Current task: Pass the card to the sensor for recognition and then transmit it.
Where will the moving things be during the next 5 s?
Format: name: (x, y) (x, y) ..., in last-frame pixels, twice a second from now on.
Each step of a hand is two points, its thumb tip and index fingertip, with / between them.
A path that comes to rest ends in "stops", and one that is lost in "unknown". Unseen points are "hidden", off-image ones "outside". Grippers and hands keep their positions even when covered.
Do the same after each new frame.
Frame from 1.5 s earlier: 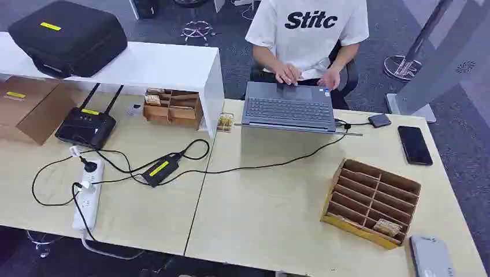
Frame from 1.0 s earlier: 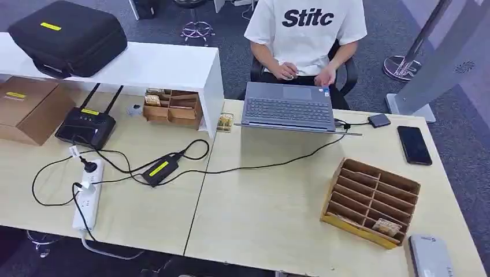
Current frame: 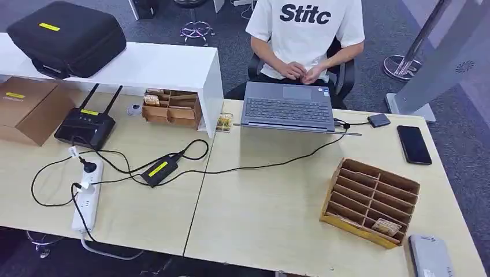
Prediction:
yellow picture card: (225, 122) (225, 122) (225, 122) (225, 122) (225, 122) (226, 121) (228, 121) (232, 117) (253, 100) hidden hidden
human hand on the left: (305, 70)/(303, 77) (303, 72)/(301, 78) (301, 74)/(299, 80) (301, 75)/(298, 81) (281, 77)/(277, 87) (251, 87)/(243, 100) (246, 100)/(236, 114) (243, 103)/(236, 114) (258, 87)/(258, 94) (275, 70)/(278, 75) (285, 58)/(291, 62)
five-fingered robot hand: outside outside outside outside outside outside outside (385, 214)/(443, 158) (349, 205)/(413, 149) (308, 166)/(354, 110) (280, 112)/(289, 56)

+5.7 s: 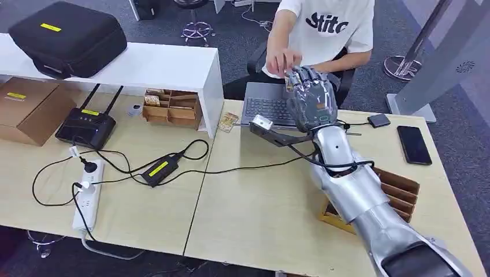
yellow picture card: hidden hidden hidden hidden (342, 66) (334, 86) (326, 107) (329, 105) (339, 104) (354, 104) (369, 105)
human hand on the left: (293, 65)/(297, 67) (296, 82)/(302, 83) (297, 73)/(300, 80) (307, 66)/(314, 64) (324, 62)/(335, 57) (321, 77)/(331, 75) (319, 91)/(327, 93) (317, 93)/(327, 92) (311, 85)/(319, 84) (301, 70)/(305, 72) (292, 56)/(291, 60)
human hand on the right: (306, 68)/(302, 74) (302, 70)/(299, 77) (302, 72)/(300, 80) (299, 73)/(297, 80) (299, 74)/(296, 80) outside outside outside outside outside (293, 69)/(296, 75)
five-fingered robot hand: (288, 96)/(288, 73) (295, 95)/(292, 87) (297, 95)/(295, 87) (330, 85)/(326, 79) (357, 78)/(357, 70) (340, 101)/(357, 66) (324, 125)/(357, 61) (327, 118)/(342, 83) (337, 115)/(346, 97) (351, 114)/(362, 105) (366, 114)/(378, 114)

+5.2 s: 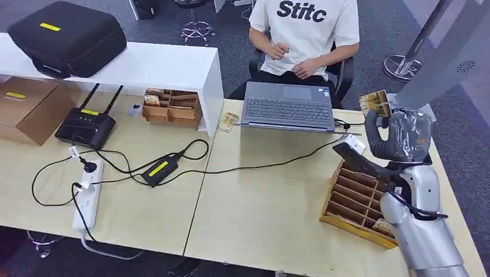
yellow picture card: (375, 105) (420, 144) (464, 184) (463, 201) (451, 212) (438, 223) (441, 229) (451, 234) (463, 242) (463, 246) (458, 248)
pale yellow picture card: (229, 122) (229, 122) (229, 122) (229, 122) (229, 122) (229, 122) (229, 122) (229, 122) (234, 116) (265, 89) (355, 149)
human hand on the left: (288, 50)/(285, 55) (285, 57)/(283, 62) (282, 64)/(282, 69) (282, 65)/(282, 70) (283, 65)/(283, 70) (283, 65)/(284, 70) (284, 62)/(284, 68) (275, 77)/(273, 85) (248, 102)/(240, 116) (268, 83)/(270, 90) (360, 145)/(370, 151)
human hand on the right: (293, 69)/(296, 75) (295, 71)/(296, 78) (297, 73)/(296, 81) (297, 73)/(296, 81) (298, 73)/(297, 81) (298, 72)/(297, 80) (299, 69)/(299, 77) (299, 74)/(299, 82) (303, 80)/(303, 86) (316, 85)/(316, 90) outside
five-fingered robot hand: (372, 113)/(384, 117) (417, 153)/(430, 156) (462, 193)/(475, 196) (460, 210)/(474, 212) (447, 221)/(462, 223) (434, 231)/(450, 234) (437, 237)/(454, 241) (447, 243)/(464, 246) (458, 252)/(475, 255) (460, 256)/(476, 258) (456, 256)/(472, 259)

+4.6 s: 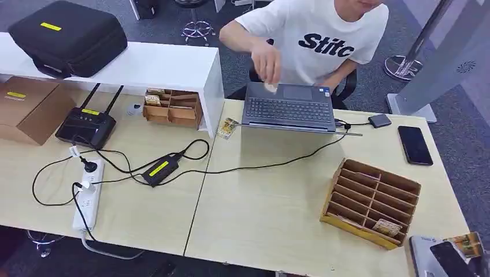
yellow picture card: (463, 246) (457, 248) (455, 245) (440, 194) (422, 132) (393, 86) (318, 105) (242, 124) (226, 129) (225, 127) (225, 122)
pale yellow picture card: (271, 83) (376, 166) hidden hidden hidden (393, 186) (395, 187) (397, 189) (397, 189) (397, 189) hidden
human hand on the left: (272, 79)/(276, 84) (382, 162)/(394, 168) (401, 199)/(410, 208) (399, 168)/(405, 176) (397, 122)/(402, 130) (382, 89)/(385, 96) (315, 104)/(313, 110) (248, 119)/(241, 125) (237, 125)/(226, 126) (235, 122)/(225, 130) (236, 120)/(226, 129)
human hand on the right: (319, 86)/(319, 91) outside (332, 85)/(330, 91) (329, 85)/(327, 92) (324, 86)/(324, 94) (320, 86)/(321, 95) (317, 86)/(318, 93) (314, 85)/(315, 91) stops
five-fingered robot hand: (460, 256)/(476, 259) (454, 256)/(470, 259) (451, 251)/(467, 255) (437, 202)/(452, 206) (420, 142)/(433, 145) (402, 96)/(415, 94) (377, 108)/(398, 81) (353, 119)/(381, 68) (379, 149)/(413, 92) (389, 189)/(413, 137) (378, 198)/(396, 149)

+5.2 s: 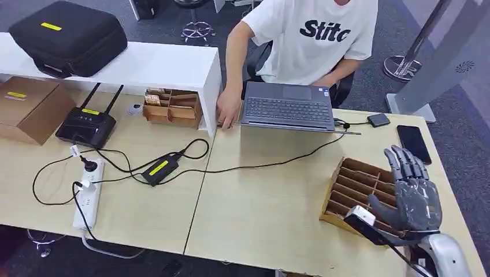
wooden slotted card organizer: (371, 203) (371, 203) (371, 203) (379, 201) stops
human hand on the left: (237, 119)/(227, 128) (243, 108)/(234, 116) (250, 73)/(244, 82) (255, 75)/(251, 84) (256, 74)/(252, 84) stops
five-fingered robot hand: (372, 198)/(387, 151) (355, 195)/(368, 148) (358, 192)/(374, 147) (374, 190)/(395, 146) (380, 189)/(401, 145) (375, 188)/(395, 144) (369, 187)/(388, 143) (366, 184)/(386, 140) (365, 180)/(384, 136) stops

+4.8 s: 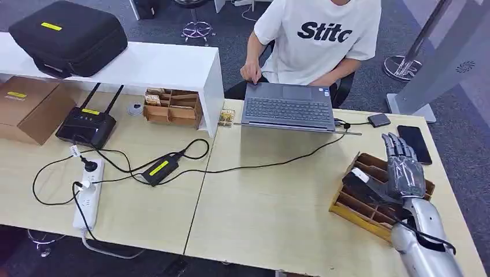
pale yellow picture card: hidden hidden hidden hidden hidden (386, 87) (348, 61) (315, 72) (235, 99) (226, 117) (226, 119)
human hand on the left: (260, 74)/(256, 83) (260, 74)/(256, 83) (260, 74)/(256, 83) (281, 72)/(278, 79) (320, 74)/(315, 83) (359, 77)/(348, 102) (343, 58)/(344, 67) (312, 66)/(309, 75) (244, 92)/(235, 101) (239, 110)/(228, 119) (238, 116)/(230, 127)
human hand on the right: (309, 84)/(312, 90) (309, 84)/(312, 90) (309, 84)/(312, 90) (309, 84)/(312, 90) (309, 83)/(312, 90) outside outside (320, 84)/(322, 91) (317, 85)/(320, 92) (320, 85)/(325, 94) (323, 85)/(328, 96)
five-fingered robot hand: (364, 178)/(384, 135) (367, 174)/(381, 144) (376, 165)/(379, 157) (377, 161)/(378, 155) (379, 150)/(380, 144) (382, 82)/(388, 75) (345, 58)/(348, 48) (334, 71)/(340, 48) (341, 102)/(356, 53) (393, 129)/(407, 90) outside

